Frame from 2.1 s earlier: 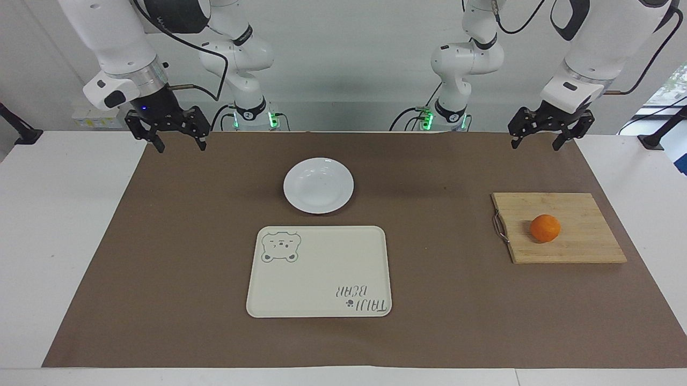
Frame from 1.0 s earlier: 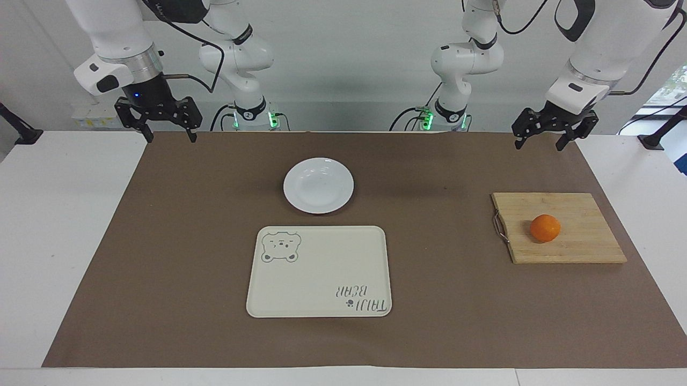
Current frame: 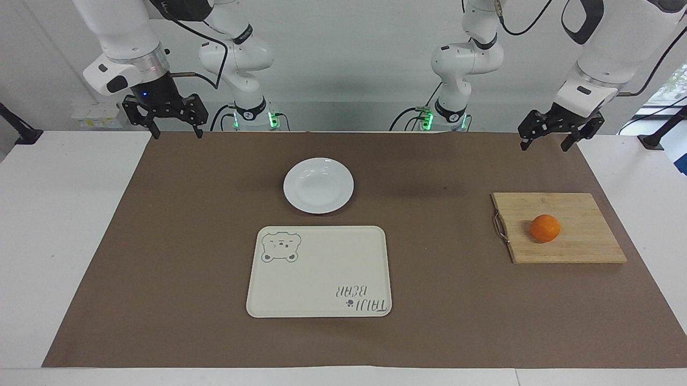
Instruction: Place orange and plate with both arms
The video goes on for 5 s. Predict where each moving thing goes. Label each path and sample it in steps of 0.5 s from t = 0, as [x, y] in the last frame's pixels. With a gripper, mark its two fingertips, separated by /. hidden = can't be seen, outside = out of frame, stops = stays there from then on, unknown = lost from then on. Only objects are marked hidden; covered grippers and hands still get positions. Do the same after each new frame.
orange: [545, 228] [545, 228] [545, 228] [545, 228] [545, 228] [546, 228] [548, 228] [556, 227] [570, 206] [577, 168] [558, 162]
robot's left gripper: [526, 147]/[564, 147] [538, 162]/[575, 163] [563, 176]/[601, 178] [561, 204]/[596, 207] [548, 220]/[580, 222] [540, 228]/[569, 229] [534, 231]/[557, 231] [542, 230]/[565, 230] [552, 210]/[579, 209] [560, 167]/[589, 167] [541, 164]/[571, 165]
robot's right gripper: [160, 135]/[198, 134] [169, 135]/[206, 132] [183, 136]/[218, 131] [185, 138]/[219, 133] [177, 140]/[212, 137] stops

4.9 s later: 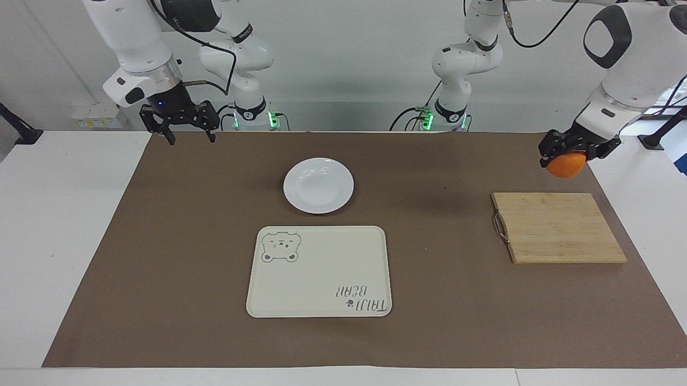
orange: [566, 162] [500, 166] [433, 172] [374, 180] [338, 182] [324, 185] stops
robot's left gripper: [547, 164]/[576, 165] [484, 168]/[513, 169] [417, 174]/[444, 176] [355, 185]/[379, 186] [319, 185]/[341, 187] [311, 187]/[333, 190] [314, 185]/[341, 187] [355, 198]/[385, 197] [417, 203]/[450, 203] [479, 191]/[514, 194] [512, 168]/[549, 172]
robot's right gripper: [175, 142]/[211, 139] [175, 142]/[211, 139] [176, 143]/[212, 140] [176, 143]/[212, 140] [176, 143]/[212, 140] [176, 143]/[212, 140] [187, 146]/[221, 141] [216, 169]/[245, 157] [249, 183]/[271, 168] [269, 187]/[286, 172] [276, 187]/[291, 174]

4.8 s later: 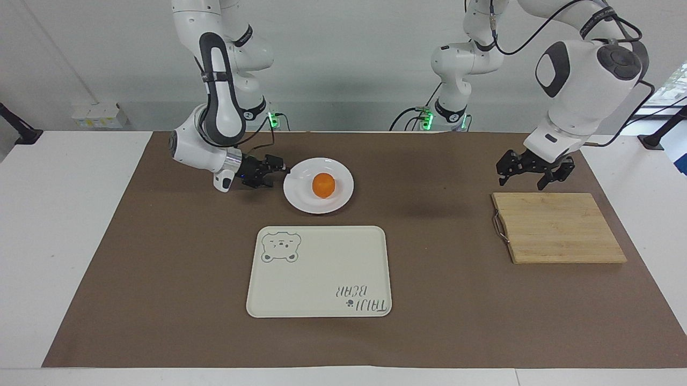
orange: [323, 186] [323, 186] [323, 186] [325, 184] [332, 179] [325, 170] [329, 190] [338, 194] [342, 193] [340, 205] [345, 232]
white plate: [319, 186] [319, 186] [319, 186] [319, 185] [321, 183] [324, 184] [325, 184] [328, 186] [326, 196] [324, 218] [330, 246]
robot's left gripper: [504, 183]/[539, 187] [520, 157]/[558, 160] [524, 159]/[562, 160] [524, 157]/[561, 158] [527, 151]/[564, 152] stops
robot's right gripper: [275, 187]/[290, 174] [278, 185]/[293, 172] [283, 184]/[297, 171] [291, 180]/[296, 176] [294, 177]/[295, 176] [297, 176]/[297, 175] [298, 171]/[299, 171] [301, 172]/[302, 171] [297, 179]/[297, 178] [293, 197]/[293, 196] [300, 222]/[301, 222]

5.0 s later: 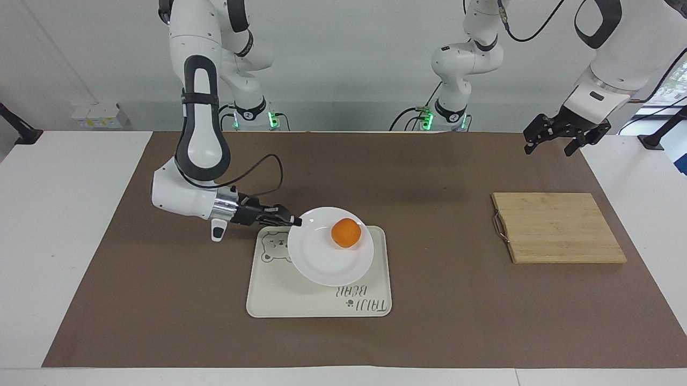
orange: [346, 233] [346, 256] [346, 269] [340, 269] [326, 276] [318, 277] stops
white plate: [331, 247] [330, 257] [328, 263] stops
robot's right gripper: [300, 223]/[301, 222] [302, 237]/[303, 237] [299, 239]/[300, 239] [296, 242]/[297, 242] [281, 246]/[291, 243] [255, 239]/[277, 232] [210, 222]/[242, 218] [174, 193]/[209, 191] [155, 159]/[191, 158] [152, 127]/[189, 124] [150, 133]/[188, 133]

